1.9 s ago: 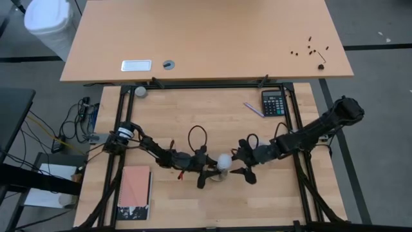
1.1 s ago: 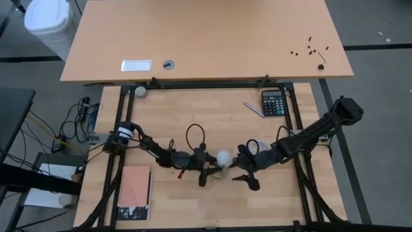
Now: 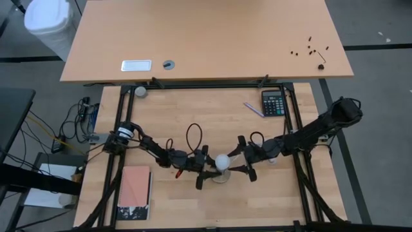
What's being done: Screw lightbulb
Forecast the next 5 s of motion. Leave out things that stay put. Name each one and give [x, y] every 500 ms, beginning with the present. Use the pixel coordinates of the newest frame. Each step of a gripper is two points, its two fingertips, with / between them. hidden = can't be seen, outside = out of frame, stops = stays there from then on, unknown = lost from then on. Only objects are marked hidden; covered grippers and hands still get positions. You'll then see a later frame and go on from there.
robot's right gripper: [228, 168]/[225, 156] [223, 174]/[219, 162] [227, 178]/[222, 166] [232, 177]/[228, 165] [225, 171]/[221, 159] [233, 181]/[227, 170] [234, 172]/[230, 161] [233, 167]/[229, 155] [226, 177]/[220, 161] [241, 193]/[233, 179] [230, 173]/[228, 159]

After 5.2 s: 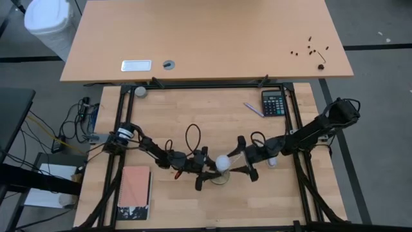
robot's right gripper: [229, 171]/[225, 157] [223, 172]/[218, 159] [226, 178]/[221, 167] [241, 186]/[233, 176] [241, 175]/[237, 163] [234, 174]/[231, 162] [227, 170]/[223, 158] [233, 176]/[227, 164] [234, 171]/[230, 159] [227, 172]/[223, 156] [221, 172]/[216, 158]

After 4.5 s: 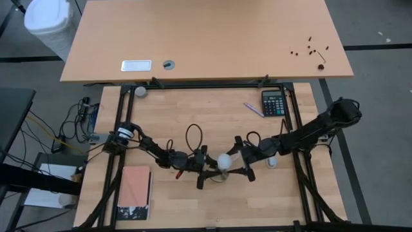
white light bulb: [224, 162] [224, 161] [224, 160] [224, 160] [224, 155] [222, 148] [218, 150] [217, 157] [218, 162] [221, 166] [223, 168]
lamp socket with round metal base: [219, 174] [219, 174] [219, 173] [220, 173] [219, 168] [219, 161] [218, 161] [220, 166] [222, 171] [223, 177] [224, 181]
bundled white power cord: [260, 155] [260, 155] [260, 155] [260, 155] [260, 154] [258, 152] [255, 149] [254, 148] [257, 149] [261, 152] [264, 154]
robot's left gripper: [222, 165]/[222, 173] [222, 165]/[222, 173] [222, 164]/[222, 172] [222, 164]/[222, 172] [222, 159]/[222, 167] [220, 149]/[223, 156] [218, 147]/[222, 154] [220, 153]/[223, 160] [225, 167]/[226, 176] [227, 172]/[225, 180] [227, 172]/[225, 180]
robot's right gripper: [227, 172]/[223, 156] [221, 172]/[216, 158] [219, 168]/[216, 157] [219, 167]/[216, 157] [217, 163]/[217, 153] [212, 153]/[216, 144] [212, 152]/[216, 143] [211, 169]/[211, 152] [218, 178]/[214, 160] [217, 183]/[210, 167] [216, 180]/[210, 168]

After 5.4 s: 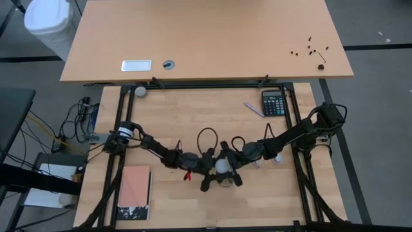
white light bulb: [222, 166] [221, 162] [221, 155] [221, 152] [220, 157] [223, 166] [225, 173] [225, 173] [226, 173] [226, 169] [225, 164]
lamp socket with round metal base: [225, 179] [223, 173] [221, 166] [220, 162] [220, 166] [222, 177] [223, 186] [223, 187] [224, 187] [225, 183] [224, 176]
bundled white power cord: [265, 154] [265, 153] [261, 151] [258, 149] [258, 149] [260, 151] [263, 153] stops
robot's left gripper: [227, 169]/[226, 177] [225, 164]/[226, 172] [220, 154]/[223, 162] [219, 151]/[223, 157] [221, 154]/[225, 161] [225, 167]/[227, 175] [227, 178]/[224, 186] [227, 178]/[224, 186] [227, 178]/[224, 185] [228, 173]/[226, 181] [226, 166]/[227, 174]
robot's right gripper: [214, 177]/[210, 164] [213, 172]/[211, 159] [212, 160]/[214, 149] [212, 150]/[216, 141] [210, 161]/[212, 148] [219, 181]/[215, 162] [222, 187]/[215, 169] [221, 186]/[214, 171] [220, 184]/[215, 172] [218, 180]/[215, 168] [217, 173]/[216, 161]

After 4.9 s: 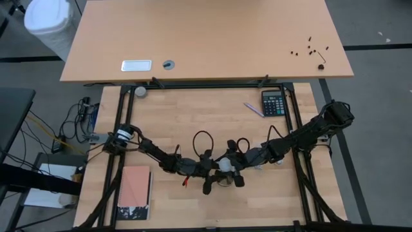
lamp socket with round metal base: [225, 178] [222, 170] [222, 168] [223, 171] [226, 177] [226, 181] [226, 181] [225, 173] hidden hidden hidden
robot's left gripper: [227, 168]/[227, 175] [221, 158]/[224, 165] [219, 154]/[224, 161] [224, 160]/[227, 168] [230, 168]/[231, 176] [231, 174]/[230, 182] [231, 172]/[230, 180] [227, 163]/[229, 171] [221, 159]/[224, 166] [222, 162]/[224, 168] [220, 164]/[223, 170]
robot's right gripper: [217, 174]/[215, 162] [216, 166]/[216, 154] [215, 163]/[216, 151] [227, 170]/[226, 153] [236, 176]/[230, 158] [237, 184]/[226, 169] [235, 181]/[228, 171] [232, 175]/[229, 164] [222, 166]/[225, 154] [220, 164]/[225, 152] [221, 163]/[223, 149]

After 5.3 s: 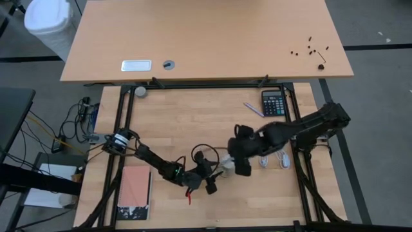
white light bulb: [228, 162] [228, 160] [228, 156] [228, 152] [229, 150] [230, 148] [230, 147] hidden hidden hidden hidden
lamp socket with round metal base: [225, 170] [226, 167] [226, 164] [226, 161] [227, 159] stops
robot's left gripper: [220, 163]/[223, 171] [223, 160]/[227, 171] [226, 155]/[229, 165] [227, 151]/[229, 159] [228, 149]/[232, 158] stops
robot's right gripper: [232, 162]/[233, 148] [241, 171]/[242, 156] [238, 168]/[239, 154] [235, 161]/[236, 148] [236, 162]/[237, 149] [237, 158]/[239, 145] [240, 158]/[240, 145] [232, 158]/[230, 143] [232, 160]/[227, 146] [233, 161]/[225, 149] [231, 160]/[225, 151]

